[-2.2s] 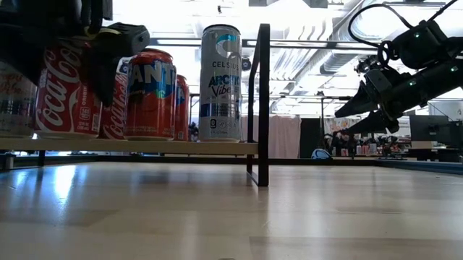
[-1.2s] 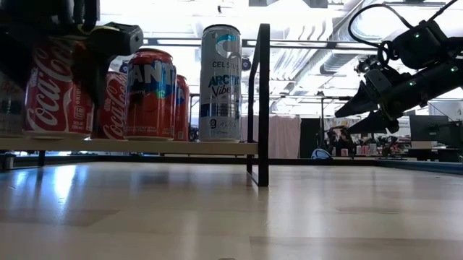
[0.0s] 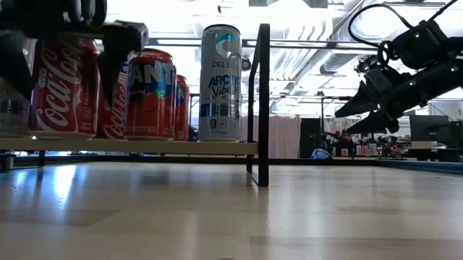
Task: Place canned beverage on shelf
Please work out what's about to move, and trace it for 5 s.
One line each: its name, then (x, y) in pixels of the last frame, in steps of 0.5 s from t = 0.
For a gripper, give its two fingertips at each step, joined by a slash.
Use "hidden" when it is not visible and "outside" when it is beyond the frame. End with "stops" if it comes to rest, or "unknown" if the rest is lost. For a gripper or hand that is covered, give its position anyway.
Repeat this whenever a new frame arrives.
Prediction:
robot's left gripper: (40, 103)/(111, 106) (26, 86)/(107, 88) (27, 85)/(108, 86) (17, 82)/(102, 76) (29, 85)/(111, 75) (34, 87)/(116, 75) (41, 92)/(126, 78) (59, 94)/(142, 72) (98, 80)/(178, 43) (81, 84)/(166, 51) (51, 85)/(145, 57)

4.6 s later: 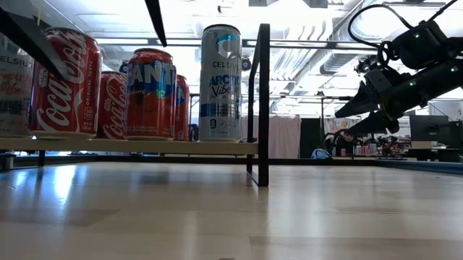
red Coca-Cola can: (65, 84) (65, 84) (65, 84) (65, 84) (65, 84) (65, 84) (65, 84) (63, 84) (77, 89) (82, 91) (85, 92)
robot's left gripper: (77, 84)/(164, 50) (49, 88)/(139, 63) (48, 90)/(118, 77) (21, 90)/(93, 84) (41, 93)/(103, 93) (35, 92)/(99, 94) (30, 92)/(93, 95) (32, 103)/(83, 105) (51, 104)/(97, 105) (65, 106)/(107, 109) (55, 107)/(100, 110)

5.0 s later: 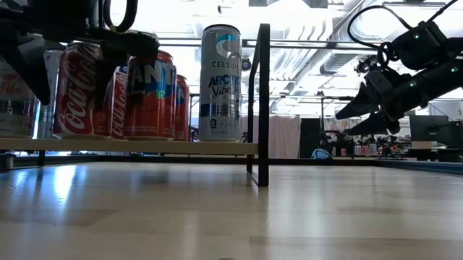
robot's left gripper: (55, 107)/(100, 110) (48, 71)/(100, 68) outside outside outside outside outside outside outside outside outside

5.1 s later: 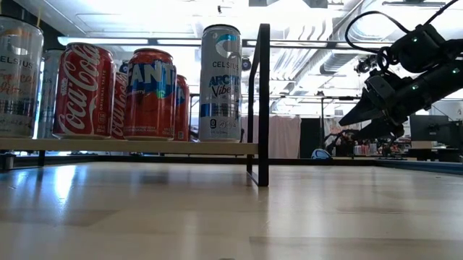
robot's right gripper: (339, 129)/(348, 142) (339, 130)/(349, 142) (339, 130)/(349, 142) (339, 131)/(349, 143) (339, 131)/(349, 143) (339, 130)/(349, 143) (339, 130)/(349, 143) (339, 130)/(349, 143) (342, 108)/(348, 122) (349, 90)/(353, 105) (349, 90)/(353, 104)

